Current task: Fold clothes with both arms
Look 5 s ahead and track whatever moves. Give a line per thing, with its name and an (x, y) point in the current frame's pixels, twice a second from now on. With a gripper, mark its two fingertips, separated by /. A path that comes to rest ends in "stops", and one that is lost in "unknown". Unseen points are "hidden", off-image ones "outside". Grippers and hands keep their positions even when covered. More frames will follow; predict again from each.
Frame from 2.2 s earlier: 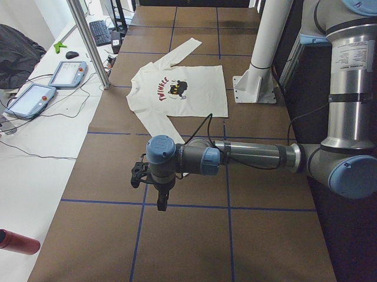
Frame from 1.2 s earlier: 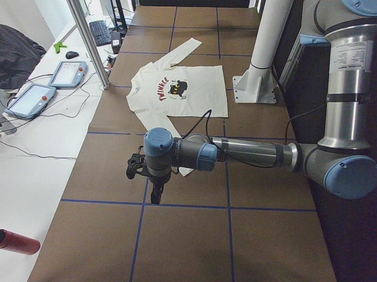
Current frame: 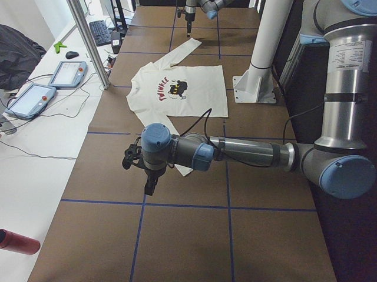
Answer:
robot's right gripper: (189, 38)/(188, 33) (192, 41)/(192, 36) (194, 42)/(194, 37) (195, 43)/(195, 37) (195, 43)/(196, 38) (196, 43)/(196, 41) (195, 42)/(195, 42) (186, 43)/(186, 43) (166, 51)/(166, 51) (147, 60)/(147, 60) (157, 89)/(157, 89)

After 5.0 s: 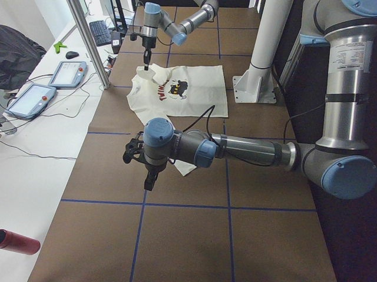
robot's left gripper: (151, 187)/(159, 167) (151, 188)/(159, 168) (151, 190)/(159, 170) (151, 192)/(157, 171) (158, 188)/(159, 168) (173, 175)/(170, 158) (188, 168)/(182, 153) (192, 172)/(186, 159) (192, 175)/(186, 162) stops
robot's right gripper: (156, 87)/(156, 87) (162, 96)/(162, 96) (155, 96)/(155, 93) (154, 94)/(156, 89) (162, 75)/(164, 68) (166, 54)/(167, 47) (167, 44)/(166, 37) stops

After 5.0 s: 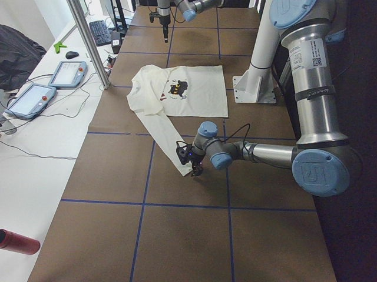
cream long-sleeve shirt: (174, 99) (174, 99) (174, 99) (174, 99) (174, 99) (174, 97) (174, 93) (173, 89) (174, 90) stops
robot's left gripper: (193, 175)/(187, 163) (192, 174)/(188, 165) (191, 172)/(188, 166) (190, 168)/(189, 167) (190, 158)/(189, 158) (176, 137)/(176, 137) (153, 101)/(153, 100) (148, 54)/(148, 54) (151, 48)/(151, 48) (156, 54)/(156, 54) (160, 60)/(160, 50)
robot's right gripper: (167, 43)/(167, 37) (167, 43)/(167, 37) (167, 43)/(166, 37) (167, 43)/(166, 37) (168, 41)/(168, 35) (174, 36)/(174, 29) (180, 30)/(181, 24) stops

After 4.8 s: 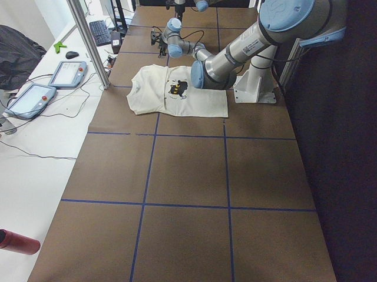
robot's left gripper: (159, 57)/(159, 50) (161, 70)/(161, 59) (164, 87)/(167, 76) (170, 101)/(175, 90) (173, 106)/(178, 95) (173, 104)/(178, 93) (173, 104)/(178, 93) (173, 103)/(178, 92) (174, 104)/(178, 93) (189, 108)/(189, 96) (215, 114)/(210, 103)
robot's right gripper: (180, 30)/(181, 25) (180, 33)/(181, 28) (187, 46)/(189, 40) (204, 62)/(206, 56) (218, 70)/(219, 64) (219, 71)/(221, 64) (220, 71)/(221, 65) (220, 69)/(220, 68) (218, 68)/(218, 67) (216, 67)/(216, 67) (216, 65)/(216, 64)

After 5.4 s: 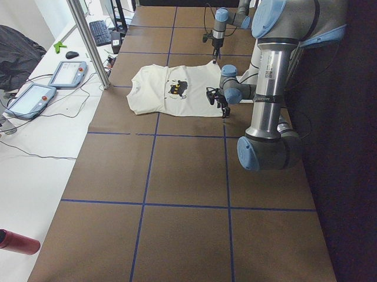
cream long-sleeve shirt: (176, 91) (176, 91) (176, 91) (177, 90) (177, 90) (179, 89) (184, 88) (188, 87) (183, 88) (177, 90) (175, 90)
robot's left gripper: (223, 117)/(219, 108) (225, 119)/(221, 110) (227, 118)/(223, 112) (226, 117)/(225, 115) (225, 114)/(225, 114) (229, 107)/(229, 106) (241, 95)/(241, 95) (241, 86)/(241, 86) (217, 88)/(217, 88) (190, 93)/(190, 93) (174, 96)/(174, 96)
robot's right gripper: (215, 64)/(215, 64) (214, 63)/(214, 63) (214, 63)/(214, 63) (213, 63)/(213, 62) (213, 62)/(213, 62) (217, 56)/(217, 56) (228, 50)/(228, 50) (222, 46)/(222, 46) (199, 44)/(199, 44) (182, 47)/(182, 47) (169, 51)/(170, 50)

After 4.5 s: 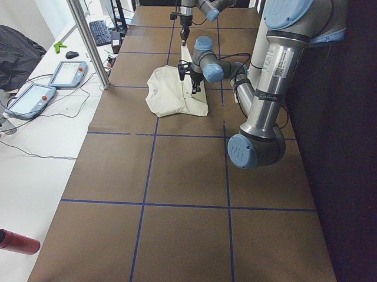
robot's left gripper: (189, 93)/(189, 93) (173, 97)/(173, 97) (159, 105)/(159, 105) (151, 109)/(151, 109) (148, 109)/(148, 109) (148, 113)/(146, 104) (153, 105)/(151, 94) (156, 103)/(153, 91) (157, 101)/(155, 89) stops
robot's right gripper: (181, 47)/(181, 47) (169, 51)/(169, 51) (159, 57)/(159, 57) (156, 60)/(156, 60) (156, 62)/(157, 61) (157, 61)/(161, 57) (173, 60)/(176, 56) (182, 65)/(185, 61) (187, 70)/(190, 65) (189, 70)/(190, 69) (192, 67)/(192, 67)

